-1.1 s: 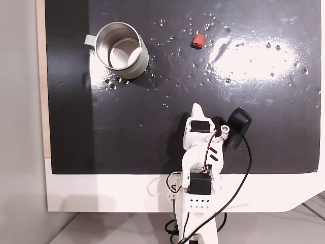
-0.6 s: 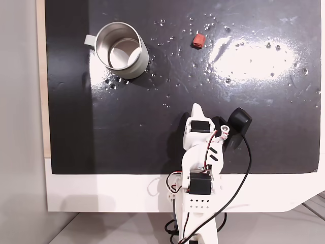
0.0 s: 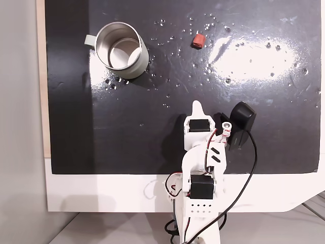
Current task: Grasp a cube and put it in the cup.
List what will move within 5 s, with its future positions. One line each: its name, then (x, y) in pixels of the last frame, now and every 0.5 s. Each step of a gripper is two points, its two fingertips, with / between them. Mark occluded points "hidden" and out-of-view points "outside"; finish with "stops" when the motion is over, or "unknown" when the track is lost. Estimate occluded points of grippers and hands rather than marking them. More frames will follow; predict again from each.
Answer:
gripper: (198, 103)/(198, 103) (197, 74)/(197, 74) (196, 58)/(196, 58) (196, 47)/(196, 47) (201, 48)/(210, 34) (200, 48)/(211, 28) (194, 53)/(203, 35) (194, 53)/(200, 41) (194, 53)/(196, 49) (195, 37)/(198, 32) (178, 37)/(180, 30)

